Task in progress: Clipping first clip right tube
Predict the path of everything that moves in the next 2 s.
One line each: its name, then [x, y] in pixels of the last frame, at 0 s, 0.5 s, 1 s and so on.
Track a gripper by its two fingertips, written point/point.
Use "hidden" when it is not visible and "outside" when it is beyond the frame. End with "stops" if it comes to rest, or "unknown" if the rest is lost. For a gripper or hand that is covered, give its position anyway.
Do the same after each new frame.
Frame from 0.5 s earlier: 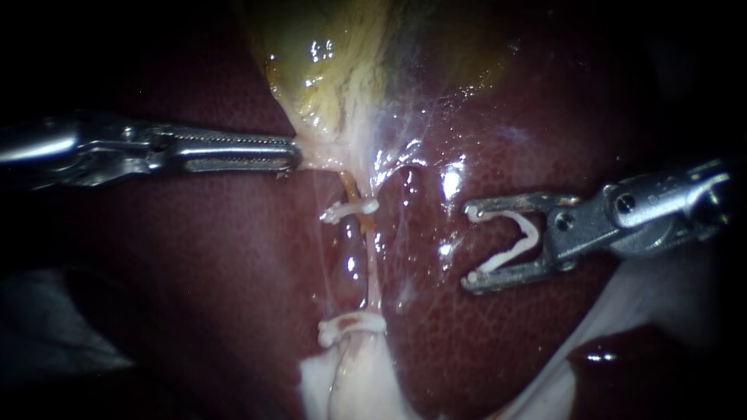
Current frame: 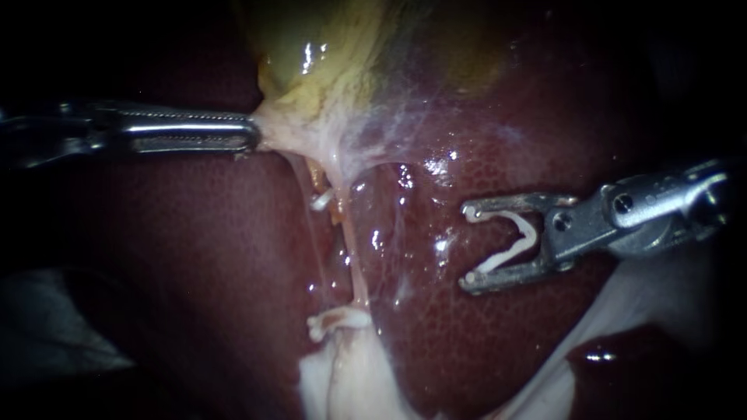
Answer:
white surgical clip: [502, 245] [447, 257] [389, 270] [363, 300] [357, 318]
right gripper: [463, 209]/[461, 283] [409, 225]/[403, 297] [360, 241]/[350, 306] [331, 279]/[324, 332] [321, 301]/[323, 352]

